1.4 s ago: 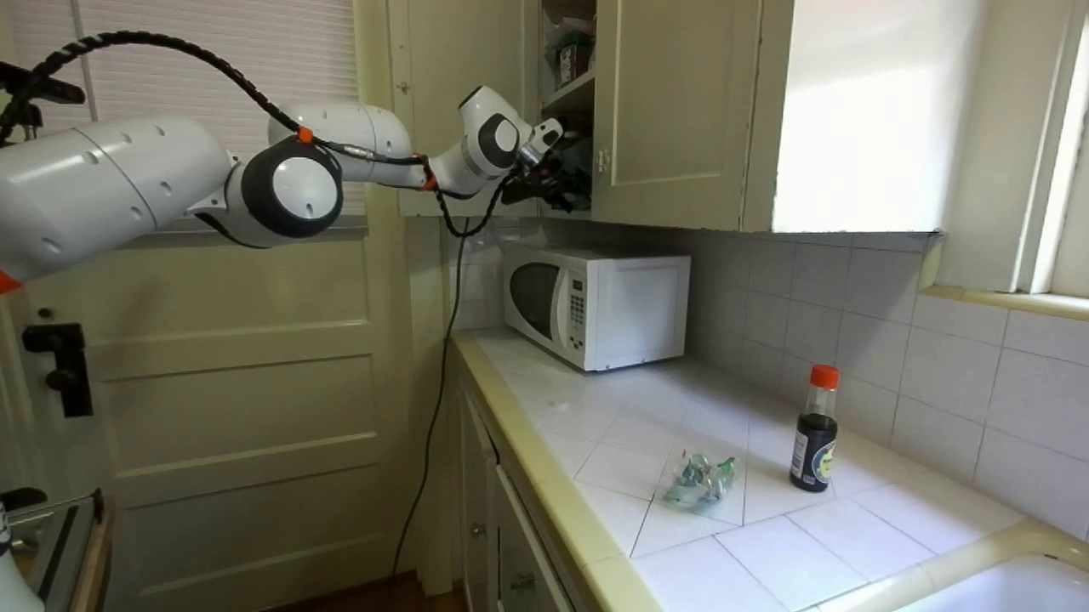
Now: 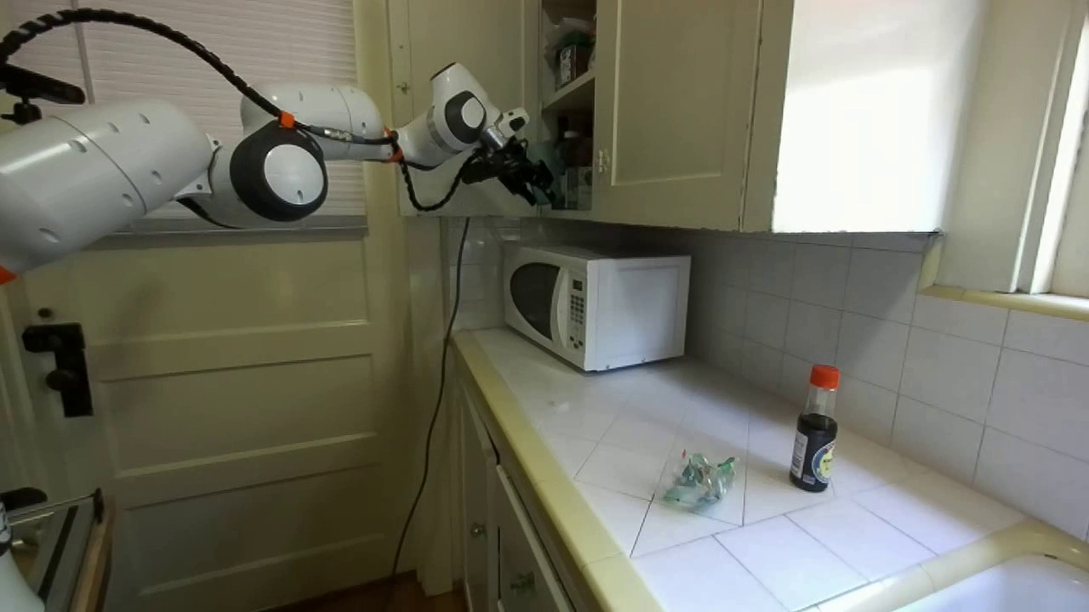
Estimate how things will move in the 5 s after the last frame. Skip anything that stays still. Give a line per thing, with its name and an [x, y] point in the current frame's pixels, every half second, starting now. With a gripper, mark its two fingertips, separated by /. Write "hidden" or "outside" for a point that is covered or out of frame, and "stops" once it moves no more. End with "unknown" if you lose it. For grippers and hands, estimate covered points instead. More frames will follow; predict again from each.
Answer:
translucent green plastic cup: [548, 175] [550, 191] [551, 206] [553, 221] [551, 223] [548, 226] [547, 228] [550, 227] [554, 226] stops
gripper: [555, 200]/[538, 204] [546, 242]/[533, 243] [542, 276]/[536, 273] [541, 284]/[538, 280] [554, 271]/[545, 266] [541, 246]/[531, 244] [531, 224]/[525, 229] [538, 236]/[534, 241] [547, 243]/[546, 244] [556, 236]/[555, 238] [567, 227]/[560, 232]

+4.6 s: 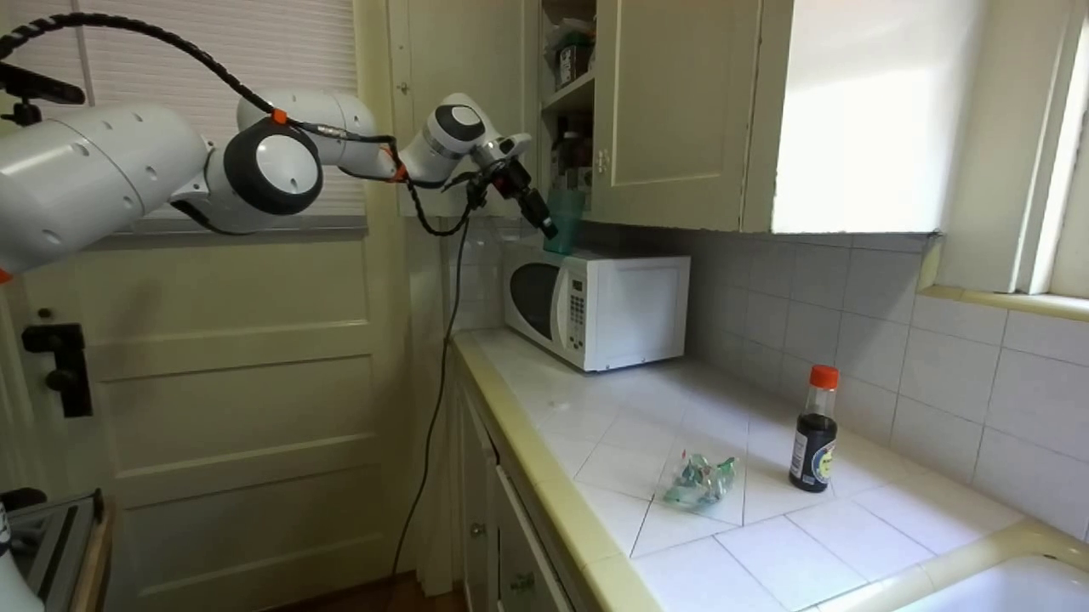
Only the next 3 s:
gripper: [559, 233]/[557, 236] [567, 229]/[559, 233] [558, 250]/[546, 250] [562, 245]/[543, 248] [533, 302]/[512, 298] [516, 325]/[498, 322] [489, 320]/[475, 319]

